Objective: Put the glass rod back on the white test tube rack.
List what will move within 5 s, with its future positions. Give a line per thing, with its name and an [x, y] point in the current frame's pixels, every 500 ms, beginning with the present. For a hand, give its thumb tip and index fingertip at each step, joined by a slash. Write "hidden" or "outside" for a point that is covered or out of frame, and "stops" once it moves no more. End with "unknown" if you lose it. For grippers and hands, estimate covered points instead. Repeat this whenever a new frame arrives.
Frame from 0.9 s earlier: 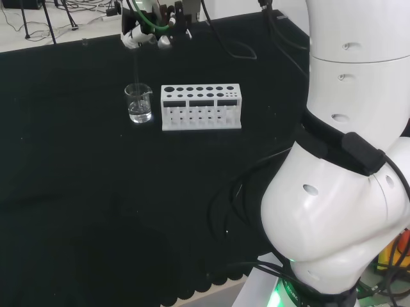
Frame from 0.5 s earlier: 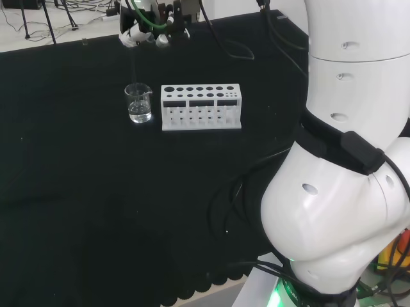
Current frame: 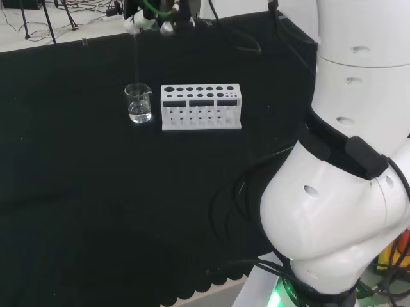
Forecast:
clear glass rod: [136, 60] [151, 42] [179, 32] [211, 25] [220, 27] [235, 36] [240, 41] [239, 41] [239, 42] [235, 45] [231, 47]
robot hand: [136, 31]/[131, 28] [152, 13]/[146, 9] [182, 4]/[176, 1] [215, 0]/[210, 0] [224, 1]/[220, 1] [240, 8]/[235, 6] [245, 14]/[240, 11] [244, 14]/[239, 11] [244, 16]/[239, 12] [239, 18]/[234, 15] [234, 20]/[229, 17]

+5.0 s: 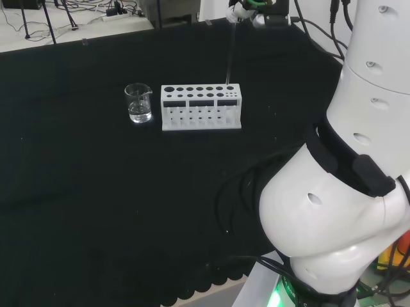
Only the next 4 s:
clear glass rod: [231, 47] [232, 49] [233, 56] [231, 66] [230, 70] [230, 73] [230, 76] [230, 79] [231, 82]
robot hand: [234, 20]/[229, 17] [235, 23]/[230, 19] [236, 29]/[230, 26] [232, 40]/[227, 37] [231, 45]/[226, 41] [230, 47]/[225, 43] [231, 49]/[225, 44] [234, 50]/[226, 41] [236, 51]/[227, 39]

